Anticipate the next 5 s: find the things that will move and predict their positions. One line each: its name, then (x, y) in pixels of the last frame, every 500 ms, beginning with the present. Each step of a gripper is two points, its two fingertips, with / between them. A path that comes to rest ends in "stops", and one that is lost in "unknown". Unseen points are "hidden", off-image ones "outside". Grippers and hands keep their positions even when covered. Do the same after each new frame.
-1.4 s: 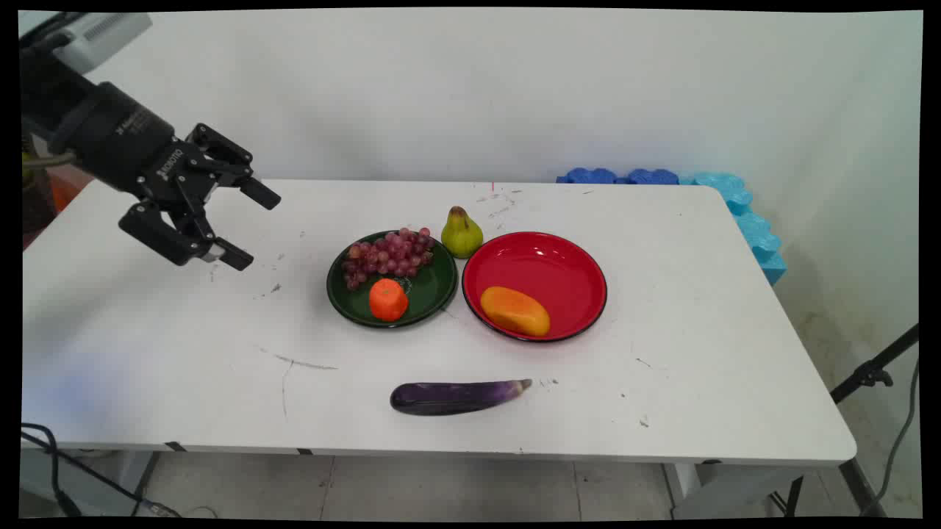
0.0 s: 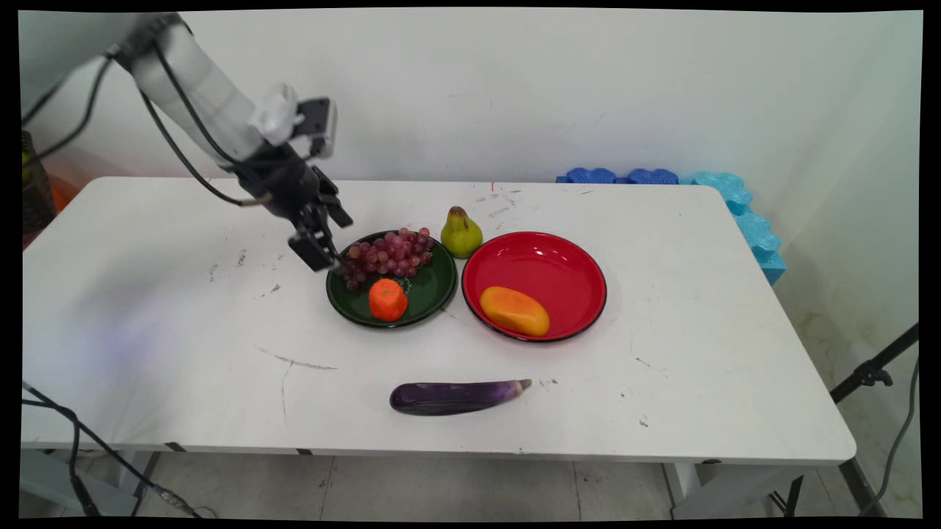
orange fruit: (388, 300) (388, 300) (388, 300) (388, 300) (389, 298) (390, 295) (392, 281) (405, 263) (426, 274) (442, 314) (452, 334)
black robot gripper: (334, 264)/(348, 223) (353, 292)/(366, 249) (384, 301)/(393, 260) (385, 306)/(394, 267) (385, 307)/(394, 272) (385, 304)/(393, 277) (386, 291)/(393, 267) (398, 272)/(405, 247) (419, 285)/(426, 259) (437, 327)/(442, 299) (449, 347)/(452, 319)

